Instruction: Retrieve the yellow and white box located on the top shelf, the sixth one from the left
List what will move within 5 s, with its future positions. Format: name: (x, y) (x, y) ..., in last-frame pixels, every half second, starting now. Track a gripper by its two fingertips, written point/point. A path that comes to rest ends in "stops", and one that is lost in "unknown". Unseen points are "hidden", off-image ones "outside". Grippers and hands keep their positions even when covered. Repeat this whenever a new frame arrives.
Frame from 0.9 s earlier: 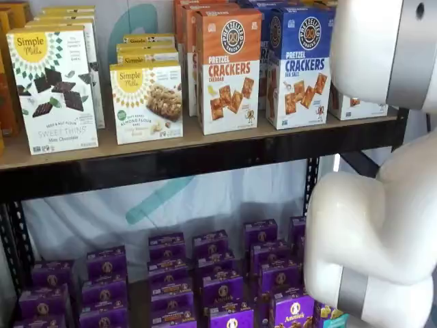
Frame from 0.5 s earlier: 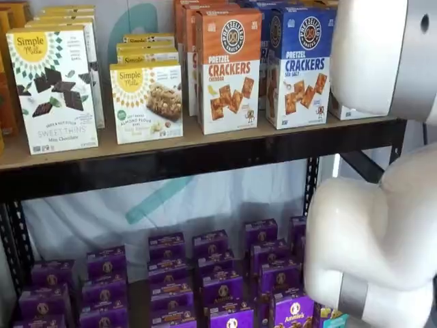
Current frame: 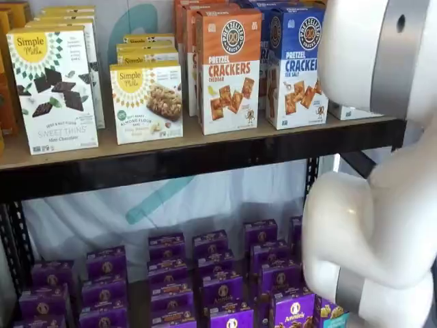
robot gripper: (343, 79)/(407, 78) (337, 69)/(402, 68) (344, 61)/(409, 59) (350, 53)/(414, 51) (350, 47)/(413, 46) (350, 44)/(411, 43) (348, 42)/(408, 40) (347, 41)/(407, 40) (347, 41)/(403, 40) (348, 41)/(398, 40) (348, 41)/(397, 40)

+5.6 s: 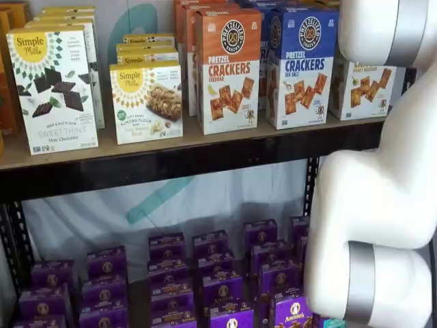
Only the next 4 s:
yellow and white pretzel cracker box: (367, 62) (367, 62) (367, 62) (368, 62) (371, 61) (372, 62) (373, 70) (373, 78) (374, 85)
robot gripper: (348, 41)/(397, 40) (348, 41)/(397, 40) (348, 41)/(397, 40) (349, 41)/(398, 39) (351, 40)/(401, 38) (353, 41)/(403, 40) (354, 49)/(405, 48) (354, 57)/(407, 55) (354, 63)/(409, 61)

